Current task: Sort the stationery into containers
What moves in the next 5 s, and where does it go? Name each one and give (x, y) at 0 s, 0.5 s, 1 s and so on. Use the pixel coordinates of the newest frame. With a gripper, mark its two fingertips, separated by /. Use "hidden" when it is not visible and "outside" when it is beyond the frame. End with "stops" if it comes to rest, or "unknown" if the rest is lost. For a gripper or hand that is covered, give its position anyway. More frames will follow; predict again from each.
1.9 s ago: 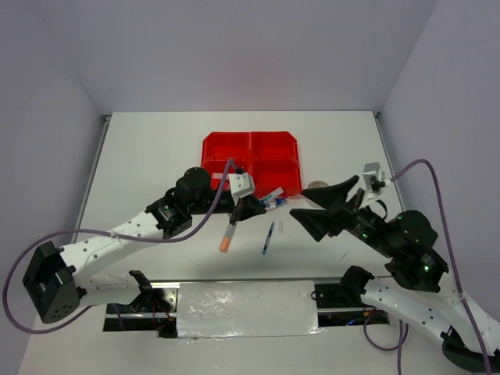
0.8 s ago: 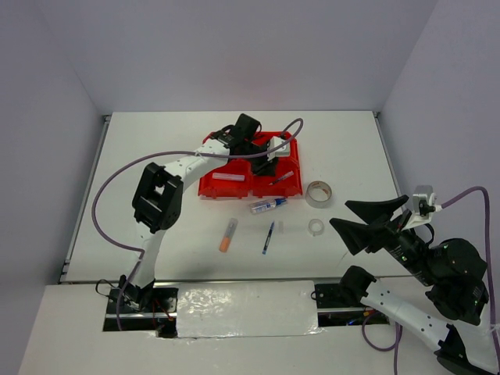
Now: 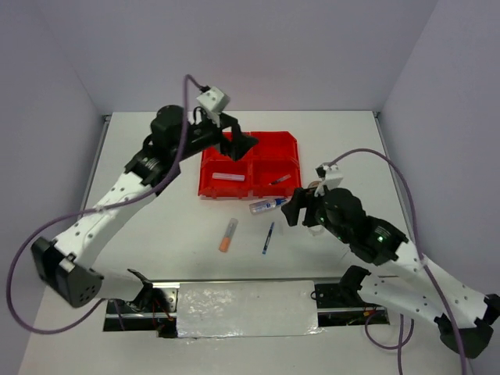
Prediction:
blue pen: (268, 237) (268, 237) (268, 237) (268, 237) (268, 237) (268, 237) (268, 237) (263, 242) (258, 247) (261, 242) (265, 237)
robot's left gripper: (238, 123)/(258, 141) (198, 186)/(222, 188) (159, 200)/(188, 196) (159, 202)/(188, 201) (177, 205)/(204, 207) (230, 229)/(254, 239) (257, 230)/(276, 239) (268, 236)/(269, 237) (264, 236)/(266, 237) (269, 227)/(269, 228) (266, 228)/(267, 229)
robot's right gripper: (282, 205)/(306, 201) (284, 216)/(294, 216) (281, 224)/(291, 224) (278, 224)/(288, 224) (282, 223)/(285, 223) (298, 200)/(302, 201) (311, 202)/(315, 202) (315, 200)/(318, 201) (296, 190)/(299, 191) (272, 187)/(274, 185) (275, 192)/(276, 188)

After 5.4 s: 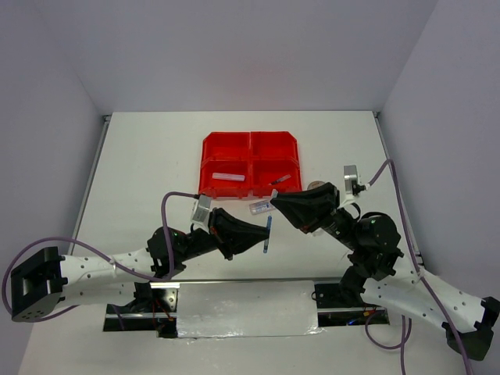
blue pen: (267, 234) (267, 234) (268, 233) (269, 234) (267, 233) (266, 231) (263, 229) (264, 226) stops
clear pen cap: (273, 197) (273, 205) (273, 204) (272, 204) (271, 204) (269, 207) (266, 209) (266, 208) (267, 207) stops
robot's left gripper: (267, 231)/(267, 233) (267, 231)/(267, 233) (267, 229)/(267, 231) (270, 231)/(270, 233) (267, 230)/(267, 232) (265, 227)/(265, 229) (262, 227)/(262, 229) (264, 224)/(264, 226) (263, 222)/(263, 224) (266, 219)/(267, 221) (277, 221)/(277, 225)
robot's right gripper: (270, 197)/(271, 193) (271, 203)/(271, 200) (270, 204)/(271, 201) (270, 203)/(271, 199) (269, 204)/(270, 200) (265, 207)/(266, 203) (262, 209)/(263, 205) (261, 213)/(262, 205) (260, 217)/(261, 209) (261, 211)/(262, 208) (261, 213)/(261, 210)

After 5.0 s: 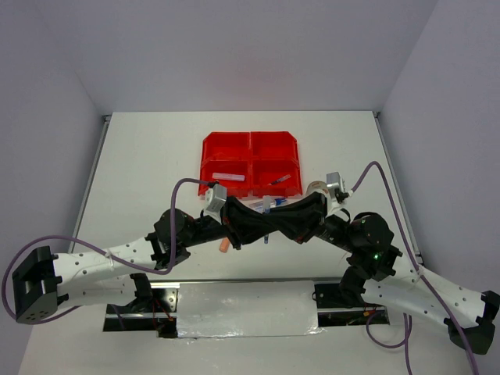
blue pen: (266, 223) (265, 227) (267, 229) (268, 230) (270, 231) (270, 233) (267, 234) (257, 233) (250, 230) (255, 233) (258, 230)
clear pen cap: (266, 204) (267, 211) (270, 215) (272, 217) (274, 219) (275, 221) (272, 224) (263, 223) (262, 219) (265, 224) (264, 223)
robot's left gripper: (277, 221)/(277, 225) (276, 228)/(276, 233) (276, 230)/(276, 234) (278, 231)/(278, 236) (278, 233)/(279, 238) (278, 233)/(278, 237) (275, 235)/(275, 240) (265, 233)/(265, 237) (259, 227)/(258, 231) (265, 241)/(264, 245) (263, 233)/(263, 238)
robot's right gripper: (261, 213)/(261, 210) (259, 227)/(262, 207) (270, 224)/(274, 195) (262, 215)/(267, 195) (264, 208)/(264, 206) (267, 210)/(268, 208) (263, 213)/(264, 211) (257, 213)/(257, 211) (258, 207)/(259, 204) (261, 210)/(267, 195) (256, 224)/(261, 206)

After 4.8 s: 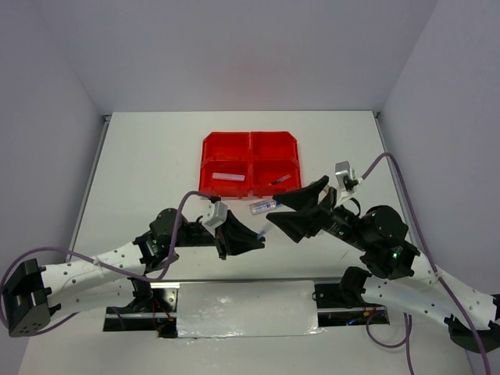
blue pen: (259, 236) (257, 224) (259, 223) (259, 223) (258, 224) (256, 223) (273, 197) (287, 180) (278, 169) (272, 170) (271, 173)
clear pen cap: (266, 228) (262, 217) (263, 216) (263, 215) (264, 213) (265, 210) (281, 188) (296, 174) hidden hidden hidden
robot's left gripper: (264, 239)/(264, 244) (261, 231)/(262, 236) (263, 230)/(263, 235) (264, 230)/(264, 235) (264, 223)/(265, 243) (265, 222)/(267, 241) (247, 189)/(267, 203) (205, 191)/(233, 196) (171, 203)/(200, 212) (169, 212)/(197, 221) (170, 212)/(198, 221)
robot's right gripper: (264, 213)/(270, 195) (254, 229)/(258, 214) (257, 228)/(260, 212) (254, 219)/(255, 214) (254, 217)/(255, 214) (255, 213)/(256, 210) (276, 187)/(278, 185) (305, 169)/(308, 171) (290, 151)/(293, 153) (280, 160)/(283, 162) (272, 161)/(283, 172)

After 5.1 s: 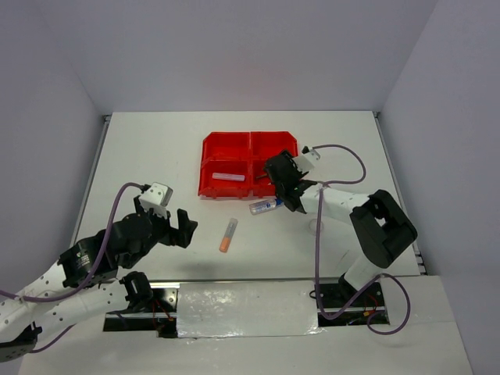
large tape roll: hidden hidden (319, 195) (320, 196) (322, 198) (318, 158) (308, 140) (290, 135) (276, 137) (275, 142) (277, 146)
robot's right gripper: (272, 161)/(284, 172) (280, 145)/(297, 158) (323, 174)/(345, 186) (324, 198)/(337, 204) (334, 202)/(335, 203) (335, 162)/(337, 163) (315, 138)/(317, 139) (304, 132)/(306, 132) (287, 135)/(289, 135) (284, 141)/(288, 141) (277, 136)/(289, 138)

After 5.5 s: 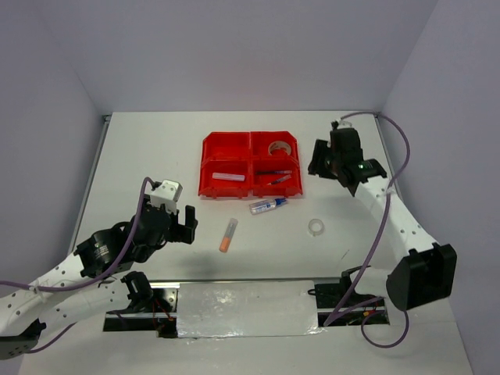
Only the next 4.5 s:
small clear tape roll: (316, 227) (315, 226) (315, 225) (314, 222) (313, 197) (301, 151) (286, 136) (282, 141) (279, 147) (280, 149)
robot's right gripper: (309, 168)/(324, 171) (316, 215)/(325, 218) (319, 218)/(326, 221) (322, 222)/(323, 222) (319, 217)/(320, 217) (312, 144)/(313, 144) (285, 135)/(286, 135) (280, 141)/(281, 141) (285, 147)/(289, 148) (278, 147)/(291, 149)

